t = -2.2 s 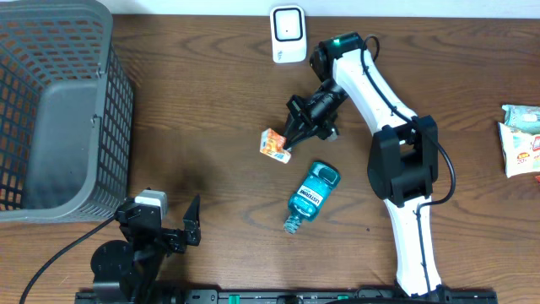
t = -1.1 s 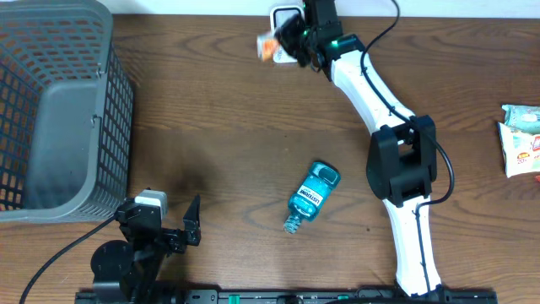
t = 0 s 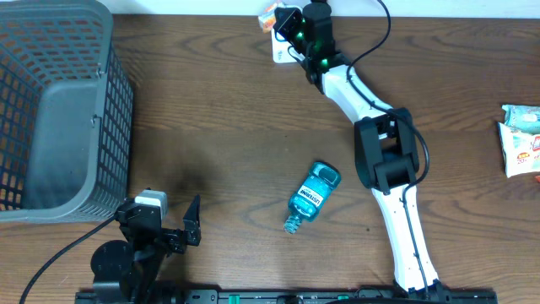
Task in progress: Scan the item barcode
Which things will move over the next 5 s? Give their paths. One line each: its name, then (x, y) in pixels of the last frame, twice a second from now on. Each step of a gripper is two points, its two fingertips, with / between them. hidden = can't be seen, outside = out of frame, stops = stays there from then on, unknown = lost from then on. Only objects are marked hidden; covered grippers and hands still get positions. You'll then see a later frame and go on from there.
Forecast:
small orange packet: (270, 18) (384, 67) (499, 117) (492, 128) (489, 132) stops
blue Listerine mouthwash bottle: (312, 195) (312, 195) (312, 195) (312, 195) (312, 195) (312, 195) (312, 195) (312, 195) (308, 194) (275, 181) (235, 166)
white snack bag: (522, 150) (522, 150) (522, 150) (522, 157) (523, 161) stops
robot's left gripper: (152, 190)/(198, 197) (156, 202)/(200, 208) (161, 226)/(203, 230) stops
robot's right gripper: (279, 12)/(279, 12) (361, 31)/(361, 31) (515, 104)/(520, 107) (515, 77)/outside (418, 3)/(423, 34) (291, 133)/(337, 145) (293, 178)/(332, 191) (286, 198)/(323, 212) (292, 208)/(313, 215) (244, 174)/(264, 177) (229, 185)/(246, 180)

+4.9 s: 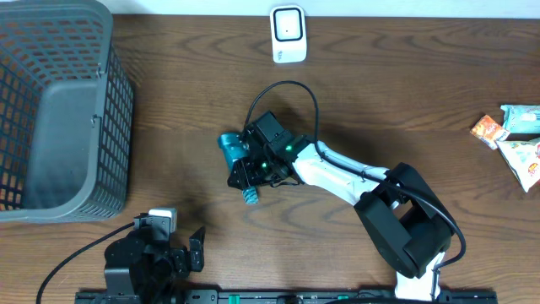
blue Listerine mouthwash bottle: (238, 165) (227, 168) (227, 164) (224, 166) (224, 166) (224, 166) (225, 166) (228, 167) (240, 163) (252, 156) (253, 159)
robot's right gripper: (231, 183)/(248, 179) (231, 184)/(247, 181) (238, 175)/(254, 173) (241, 170)/(258, 170) (237, 179)/(264, 172) (223, 190)/(255, 169) (219, 181)/(247, 160) (227, 180)/(244, 167) (233, 184)/(251, 172) (250, 167)/(268, 161) (248, 168)/(263, 168)

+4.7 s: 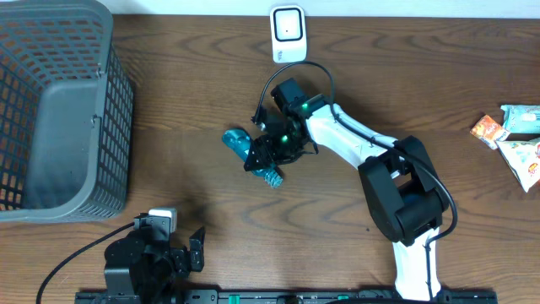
blue Listerine mouthwash bottle: (251, 156) (254, 161) (258, 164) (249, 166) (239, 168) (242, 168) (249, 167) (255, 166) (263, 166) (277, 161) (287, 154)
robot's right gripper: (247, 168)/(264, 164) (249, 172)/(266, 172) (252, 171)/(270, 178) (251, 166)/(276, 177) (242, 152)/(279, 144) (219, 159)/(255, 147) (234, 166)/(256, 159) (242, 163)/(260, 158) (252, 173)/(267, 169) (270, 165)/(277, 163) (289, 153)/(296, 149)

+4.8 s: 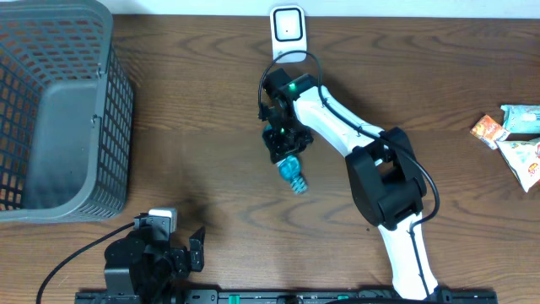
blue Listerine mouthwash bottle: (283, 156) (293, 151) (297, 150) (294, 153) (291, 154) (289, 155) (279, 161) (273, 161) stops
robot's right gripper: (277, 159)/(284, 156) (292, 152)/(303, 145) (286, 145)/(298, 138) (283, 146)/(292, 142) (276, 150)/(288, 145) (271, 153)/(291, 144) (269, 145)/(276, 142) (270, 149)/(278, 145) (272, 160)/(302, 148) (280, 176)/(303, 162) (274, 186)/(297, 170)

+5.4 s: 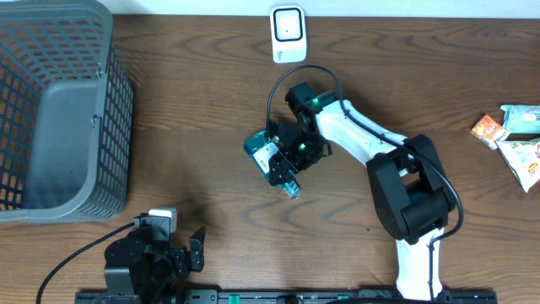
blue Listerine mouthwash bottle: (270, 162) (267, 161) (280, 154) (300, 134) (303, 133) (306, 138) (295, 151) (288, 157) (288, 154) (286, 111) (290, 48)
robot's right gripper: (273, 183)/(292, 170) (271, 177)/(275, 175) (286, 161)/(293, 158) (301, 144)/(315, 138) (308, 145)/(318, 142) (307, 147)/(312, 145) (295, 167)/(298, 165) (291, 177)/(293, 174) (291, 173)/(291, 169) (290, 116)/(292, 109) (295, 31)/(297, 23)

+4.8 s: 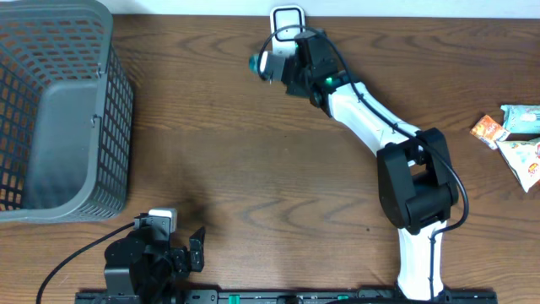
small orange packet: (489, 132) (489, 132) (489, 132) (489, 132) hidden hidden (496, 141) stops
blue Listerine mouthwash bottle: (285, 70) (298, 14) (301, 27) (330, 38) (439, 51) (460, 76) (477, 95) stops
robot's right gripper: (289, 64)/(291, 56) (303, 17)/(305, 9) (301, 21)/(303, 14) (332, 33)/(334, 24) (451, 62)/(460, 57) (468, 98)/(497, 93) (477, 16)/(532, 15) (505, 63)/outside (517, 251)/outside outside (439, 302)/outside

